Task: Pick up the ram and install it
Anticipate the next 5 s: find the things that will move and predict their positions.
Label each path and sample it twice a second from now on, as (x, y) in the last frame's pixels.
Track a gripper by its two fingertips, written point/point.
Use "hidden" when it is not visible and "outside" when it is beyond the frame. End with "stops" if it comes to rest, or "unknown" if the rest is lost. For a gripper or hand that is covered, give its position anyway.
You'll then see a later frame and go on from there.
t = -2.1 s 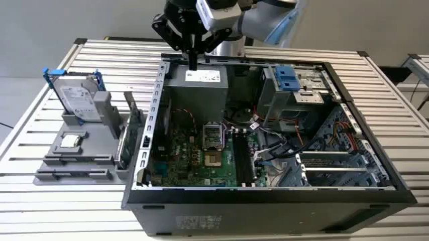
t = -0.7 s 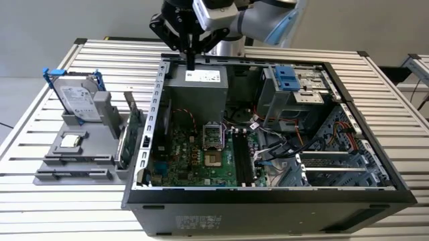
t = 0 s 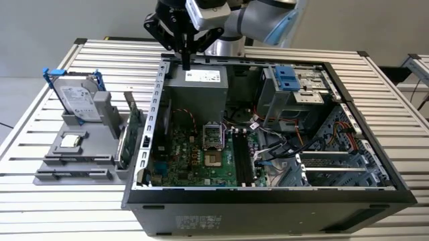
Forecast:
gripper: (188, 67)/(188, 67) (184, 67)/(184, 67) (181, 67)/(181, 67) (177, 67)/(177, 67) (173, 67)/(173, 67) (169, 67)/(169, 67) (166, 67)/(166, 67) (162, 67)/(162, 67) (157, 67)/(157, 67) (153, 67)/(153, 67) (147, 67)/(147, 67)

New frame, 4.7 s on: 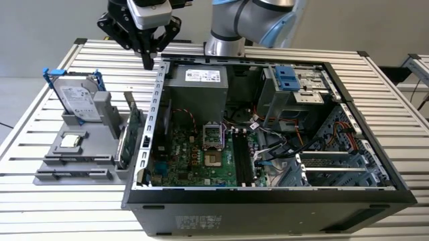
gripper: (150, 67)/(150, 67) (145, 67)/(145, 67) (140, 67)/(140, 67) (135, 67)/(135, 67) (129, 67)/(129, 67) (124, 67)/(124, 67) (119, 68)/(119, 68) (114, 68)/(114, 68) (108, 69)/(108, 69) (104, 69)/(104, 69) (100, 70)/(100, 70)

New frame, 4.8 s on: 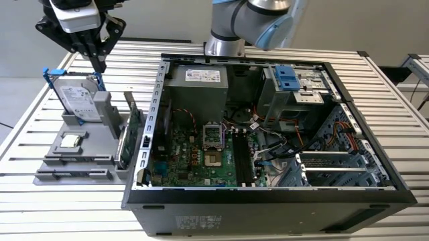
gripper: (102, 69)/(102, 69) (96, 70)/(96, 70) (91, 70)/(91, 70) (87, 70)/(87, 70) (83, 70)/(83, 70) (80, 70)/(80, 70) stops

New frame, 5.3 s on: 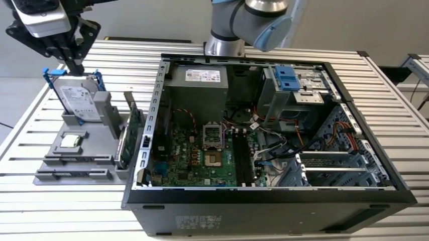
gripper: (79, 73)/(79, 73) (81, 75)/(81, 75) (80, 79)/(80, 79) (78, 85)/(78, 85) (76, 88)/(76, 88) (75, 92)/(75, 92) (73, 95)/(73, 95) (72, 97)/(72, 97) (72, 99)/(72, 99) stops

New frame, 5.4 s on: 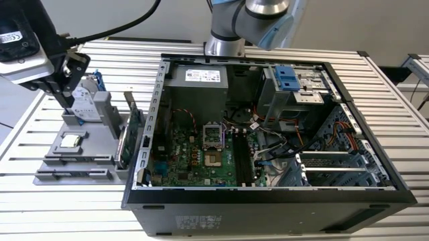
gripper: (69, 104)/(69, 104) (66, 106)/(66, 106) (64, 109)/(64, 109) (62, 112)/(62, 112) (60, 115)/(60, 115) (57, 119)/(57, 119) (54, 122)/(54, 122) (52, 123)/(52, 123) stops

